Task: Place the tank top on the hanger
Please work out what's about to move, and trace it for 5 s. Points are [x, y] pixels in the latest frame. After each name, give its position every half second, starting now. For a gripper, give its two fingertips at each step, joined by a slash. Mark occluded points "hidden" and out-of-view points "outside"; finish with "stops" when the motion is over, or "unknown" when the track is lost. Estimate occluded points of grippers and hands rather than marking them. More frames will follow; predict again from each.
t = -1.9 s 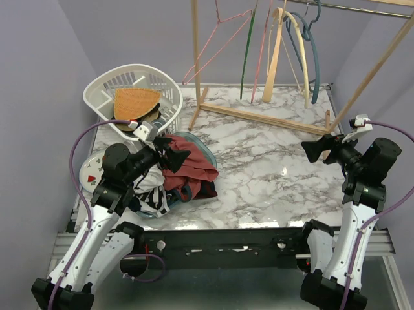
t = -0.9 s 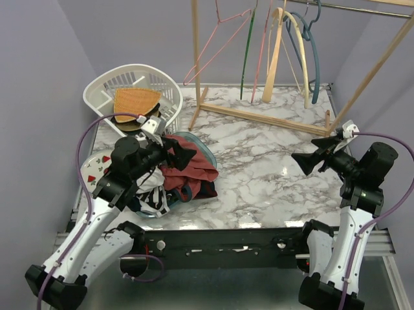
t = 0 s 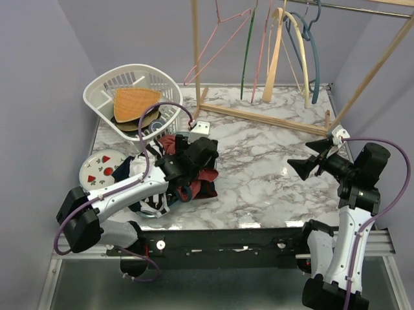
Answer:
red tank top: [188, 168] [188, 168] [189, 163] [197, 144] [216, 130] [252, 124] [282, 123] [273, 161] [267, 175] [263, 179] [286, 178]
robot's left gripper: [186, 150]/[207, 154] [181, 150]/[195, 150] [186, 143]/[186, 143] [195, 107]/[195, 107] [225, 70]/[225, 70] [267, 60]/[267, 60] [294, 53]/[294, 53] [267, 139]/[269, 140] [235, 149]/[253, 165] [205, 168]/[224, 181] [211, 166]/[229, 178]
robot's right gripper: [289, 159]/[306, 144] [289, 159]/[305, 144] [289, 159]/[305, 144] [289, 159]/[305, 144] [288, 160]/[304, 145] [289, 160]/[305, 146] [289, 159]/[306, 145] [294, 159]/[314, 147] [293, 176]/[308, 159] [262, 188]/[264, 175] [326, 160]/[326, 160]

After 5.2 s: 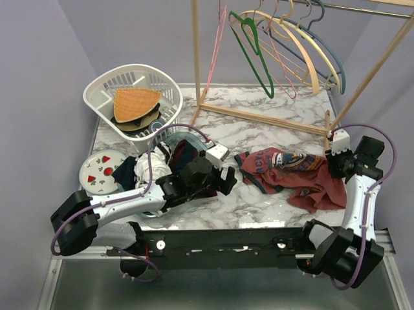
robot's left gripper: [219, 168]/[237, 180] [227, 173]/[245, 183] [227, 172]/[244, 181] [203, 165]/[222, 173] [193, 170]/[212, 177] [197, 171]/[215, 180] [217, 171]/[232, 184] [246, 174]/[260, 187] [242, 173]/[258, 183] [245, 172]/[256, 179] [244, 174]/[254, 180]
robot's right gripper: [328, 168]/[335, 166] [301, 175]/[316, 158] [259, 186]/[260, 164] [238, 165]/[241, 150] [236, 165]/[240, 156] [240, 168]/[240, 168] [269, 162]/[269, 162] [288, 146]/[288, 146] stops

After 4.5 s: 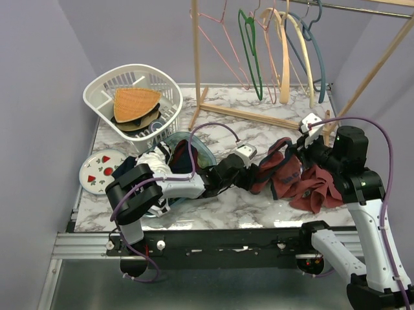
red tank top: [297, 179] [297, 180] [297, 180] [296, 175] [292, 163] [267, 165] [254, 192] stops
robot's left gripper: [245, 172]/[256, 179] [244, 174]/[254, 180] [244, 169]/[253, 175] [246, 178]/[247, 178] [241, 130]/[241, 130] [233, 81]/[233, 81] [240, 160]/[240, 160] [222, 144]/[239, 160] [206, 152]/[223, 169] [203, 149]/[220, 166] [203, 149]/[220, 166]
robot's right gripper: [291, 146]/[291, 146] [289, 148]/[289, 148] [286, 150]/[286, 150] [286, 150]/[286, 150] [307, 126]/[307, 126] [337, 111]/[337, 111] [296, 166]/[296, 166] [297, 149]/[320, 132] [296, 82]/[322, 75] [295, 59]/[318, 59] [295, 58]/[316, 59]

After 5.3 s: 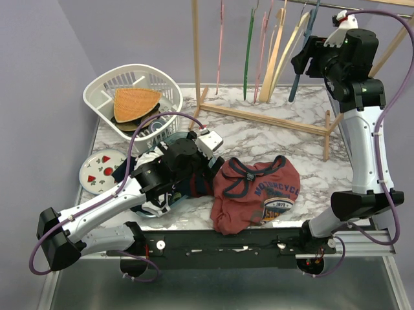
blue plastic hanger: [304, 50] [311, 50] [318, 48] [321, 59] [335, 97] [329, 139] [280, 155] [255, 161] [250, 172] [251, 177] [256, 177]
robot's left gripper: [203, 149]/[220, 165] [203, 149]/[220, 165] [203, 149]/[220, 165] [203, 149]/[220, 166] [207, 151]/[222, 170] [211, 159]/[222, 181] [212, 159]/[220, 184] [218, 155]/[221, 181] [224, 157]/[225, 171] [224, 176]/[224, 176] [236, 180]/[236, 180]
robot's right gripper: [293, 59]/[311, 60] [306, 63]/[309, 64] [314, 60]/[316, 60] [316, 77]/[319, 77] [338, 128]/[341, 128] [330, 169]/[333, 169] [300, 178]/[301, 176] [282, 174]/[283, 171] [271, 183]/[271, 181] [269, 185]/[269, 181] [260, 187]/[258, 174]

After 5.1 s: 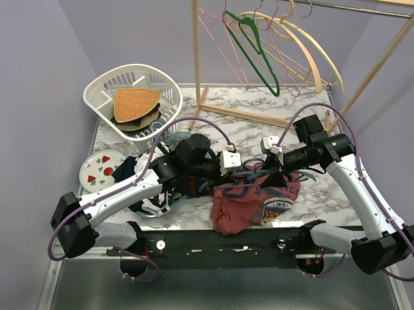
blue plastic hanger: [257, 177] [267, 177] [291, 176] [296, 175] [293, 174] [291, 173] [285, 167] [278, 159] [270, 155] [264, 163] [257, 172]
robot's left gripper: [236, 180]/[236, 180] [235, 166]/[240, 183] [221, 143]/[235, 155] [228, 151]/[236, 156] [229, 158]/[233, 161] [232, 160]/[232, 160] [241, 149]/[241, 149] [246, 139]/[246, 139] [246, 143]/[250, 148] [218, 145]/[226, 170] [229, 157]/[231, 182]
robot's right gripper: [260, 186]/[258, 174] [269, 173]/[269, 172] [292, 172]/[292, 171] [293, 171]/[294, 170] [290, 170]/[290, 169] [288, 170]/[289, 169] [283, 164]/[283, 163] [279, 156]/[279, 155] [274, 151]/[274, 150] [269, 158]/[269, 157] [259, 174]/[259, 173]

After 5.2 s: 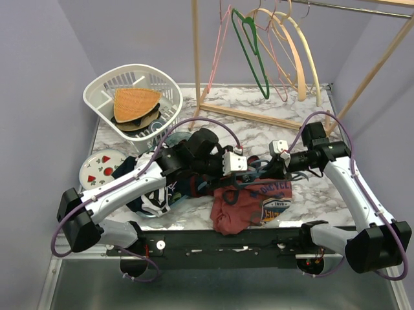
red tank top: [249, 196] [249, 196] [249, 196] [249, 196] [249, 196] [248, 196] [248, 193] [248, 191] [248, 189] stops
blue plastic hanger: [254, 175] [250, 179] [247, 184] [249, 188] [249, 183] [246, 168] [245, 162] [244, 156] [242, 152] stops
robot's left gripper: [230, 166]/[231, 185] [231, 180]/[231, 180] [225, 185]/[225, 185] [226, 188]/[226, 188] [226, 189]/[226, 189] [219, 174]/[219, 174] [215, 163]/[215, 163] [218, 160]/[218, 160] [212, 159]/[212, 159] stops
robot's right gripper: [259, 175]/[259, 174] [258, 176]/[258, 175] [266, 169]/[267, 154] [255, 166]/[261, 156] [252, 164]/[259, 158] [262, 158]/[262, 158] [277, 150]/[277, 150] [286, 145]/[286, 145] [284, 149]/[284, 149] [290, 146]/[290, 146] [296, 140]/[296, 140]

